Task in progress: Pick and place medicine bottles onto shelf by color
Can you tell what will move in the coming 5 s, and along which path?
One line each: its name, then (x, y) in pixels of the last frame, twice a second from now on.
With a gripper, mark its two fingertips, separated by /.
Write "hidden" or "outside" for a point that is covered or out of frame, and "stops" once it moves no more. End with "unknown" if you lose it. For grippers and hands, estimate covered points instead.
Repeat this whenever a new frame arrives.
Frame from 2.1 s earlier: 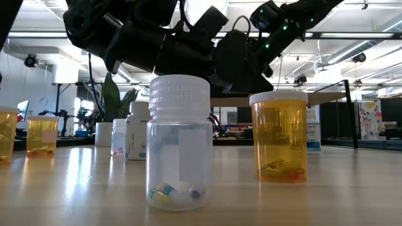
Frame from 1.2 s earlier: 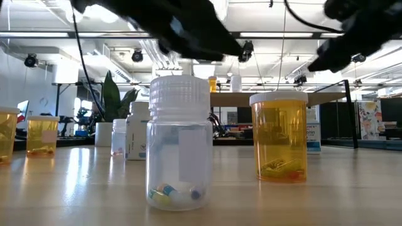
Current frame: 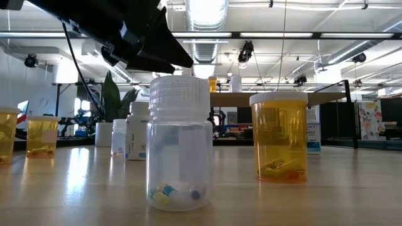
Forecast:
amber pill bottle with white cap: hidden hidden hidden (364, 68) (302, 73) (291, 67) (283, 63) (260, 49) (250, 48) (257, 60) (258, 67)
robot's left gripper: (174, 70)/(190, 63) (174, 70)/(191, 64) (180, 68)/(197, 61) (273, 66)/(296, 52) (277, 76)/(296, 71) (276, 78)/(289, 75) (280, 77)/(285, 76) (263, 66)/(268, 63) (250, 58)/(253, 55) (260, 69)/(264, 66) (258, 71)/(262, 69)
robot's right gripper: outside outside outside (352, 47)/(344, 51) (307, 57)/(304, 60) (296, 49)/(293, 53) (293, 46)/(288, 51) (305, 35)/(295, 45) outside/(266, 1) (252, 45)/(252, 45) (252, 30)/(252, 30)

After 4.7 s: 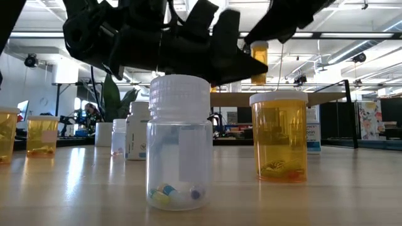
amber pill bottle with white cap: (259, 63) (258, 70) (252, 64) (252, 67) (267, 82) (305, 119) (343, 156) (355, 157) (367, 157) (379, 158) (347, 120)
white melatonin bottle: (142, 131) (142, 131) (142, 131) (142, 131) (138, 131) (128, 131) (117, 131) stops
robot's left gripper: (259, 70)/(263, 68) (257, 75)/(261, 73) (250, 76)/(254, 74) (250, 76)/(254, 74) (250, 77)/(255, 75) (229, 113)/(243, 117) (211, 136)/(227, 140) (211, 136)/(227, 141) (212, 136)/(228, 140) (212, 136)/(228, 140) (216, 111)/(233, 118)
robot's right gripper: (247, 41)/(247, 41) (256, 54)/(256, 54) (275, 35)/(274, 36) (257, 48)/(253, 53) (254, 52)/(253, 55) (254, 56)/(253, 59) (235, 41)/(235, 42) (329, 89)/(321, 92) outside/(365, 118) outside/(367, 150) (382, 156)/(371, 154)

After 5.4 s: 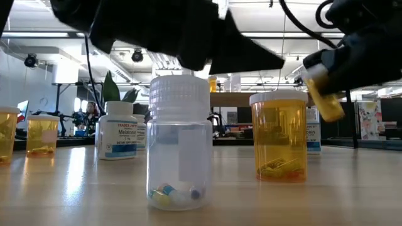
amber pill bottle with white cap: (323, 93) (318, 85) hidden hidden hidden hidden hidden hidden hidden hidden hidden
robot's left gripper: (269, 61)/(280, 63) (277, 49)/(291, 44) (271, 62)/(284, 58) (270, 63)/(282, 60) (273, 64)/(284, 59) (275, 91)/(287, 85) (279, 114)/(300, 111) (286, 112)/(302, 110) (291, 113)/(304, 111) (292, 114)/(306, 113) (295, 116)/(304, 115)
robot's right gripper: (317, 89)/(311, 90) (312, 80)/(307, 81) (285, 118)/(281, 118) (287, 136)/(283, 136) (307, 128)/(295, 131) (355, 112)/(335, 119) (355, 111)/(337, 117) (358, 95)/(342, 102) (347, 45)/(331, 55) (347, 31)/(332, 41) (346, 36)/(332, 44)

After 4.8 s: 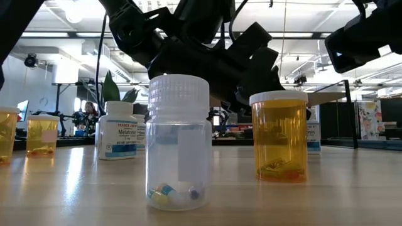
amber pill bottle with white cap: hidden hidden (271, 82) (230, 76) (212, 79) (212, 82) stops
robot's left gripper: (294, 116)/(305, 115) (296, 115)/(302, 115) (270, 73)/(275, 71) (220, 52)/(225, 51) (208, 73)/(213, 73) (209, 75)/(215, 74) (207, 77)/(215, 76) (198, 57)/(210, 54) (169, 49)/(172, 44) (62, 64)/(63, 64) (102, 101)/(111, 92)
robot's right gripper: (346, 36)/(332, 44) (345, 37)/(333, 44) (374, 15)/(359, 23) (365, 18)/(353, 25) (365, 18)/(352, 25) (365, 18)/(352, 26) (364, 19)/(353, 25) (365, 20)/(353, 27) (365, 25)/(354, 31) (365, 27)/(354, 33) (365, 32)/(355, 37)

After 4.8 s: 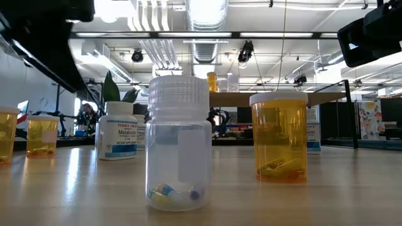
white melatonin bottle: (117, 131) (117, 131) (93, 138) (68, 145) stops
white melatonin bottle: (307, 129) (307, 129) (307, 129) (307, 129) (307, 129) (307, 129) (307, 129) hidden (244, 117) hidden hidden
robot's left gripper: (78, 90)/(83, 87) (115, 94)/(127, 86) (117, 123)/(130, 125) (118, 110)/(126, 113) (156, 87)/(168, 86) (197, 79)/(211, 76) (200, 90)/(215, 89) (200, 89)/(215, 89) (200, 89)/(215, 89) (199, 90)/(214, 89) (186, 98)/(195, 106)
robot's right gripper: (365, 32)/(355, 37) (365, 32)/(355, 37) (365, 32)/(355, 37) (364, 32)/(355, 37) (347, 78)/(343, 80) (335, 117)/(333, 115) (309, 113)/(308, 114) (304, 115)/(303, 115) (287, 73)/(287, 75) (270, 46)/(270, 46) (300, 95)/(296, 98)

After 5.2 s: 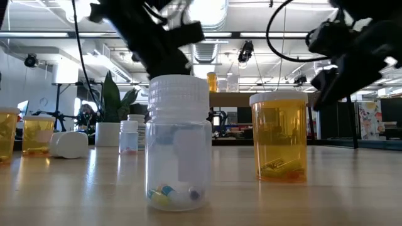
white melatonin bottle: hidden hidden (219, 144) (227, 144) (235, 145) (242, 145) (288, 141) (276, 150) stops
robot's left gripper: (194, 104)/(199, 111) (187, 124)/(192, 126) (213, 129)/(213, 129) (245, 93)/(245, 93) (215, 147)/(216, 147) (238, 156)/(238, 156) (249, 152)/(249, 152) (229, 117)/(229, 117) (230, 147)/(230, 147) (235, 138)/(235, 138) (234, 136)/(234, 136)
robot's right gripper: (324, 105)/(317, 108) (347, 90)/(340, 94) (360, 80)/(354, 82) (339, 104)/(330, 102) (284, 147)/(266, 126) (267, 141)/(252, 119) (267, 79)/(262, 73) (343, 102)/(319, 101) (339, 141)/(303, 137) (311, 128)/(304, 120) (355, 110)/(333, 122)

